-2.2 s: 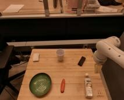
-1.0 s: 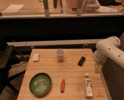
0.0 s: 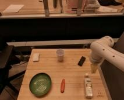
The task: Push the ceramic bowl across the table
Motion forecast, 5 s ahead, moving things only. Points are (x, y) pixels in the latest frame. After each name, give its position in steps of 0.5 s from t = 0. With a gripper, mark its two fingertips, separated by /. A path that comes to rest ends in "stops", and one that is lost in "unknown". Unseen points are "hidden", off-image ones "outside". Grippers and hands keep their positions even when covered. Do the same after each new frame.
robot's right gripper: (92, 72)/(88, 58) (85, 73)/(80, 59) (77, 73)/(71, 60) (72, 75)/(65, 62) (69, 77)/(62, 64) (67, 78)/(59, 66) (65, 79)/(57, 67) (65, 79)/(56, 68) (64, 80)/(56, 68) (64, 80)/(55, 69) (63, 81)/(55, 70)

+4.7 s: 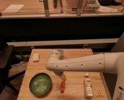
green ceramic bowl: (40, 85) (40, 85) (40, 85) (40, 85) (40, 85) (40, 85) (40, 85) (40, 85) (40, 85) (38, 86) (37, 86)
robot's right gripper: (64, 80)/(55, 69) (63, 81)/(55, 70) (63, 81)/(55, 71) (61, 80)/(56, 74) (60, 80)/(56, 75) (57, 79)/(56, 78) (55, 80)/(54, 79) (53, 80)/(53, 79) (52, 80)/(51, 79) (49, 80)/(48, 79) (48, 79)/(47, 79)

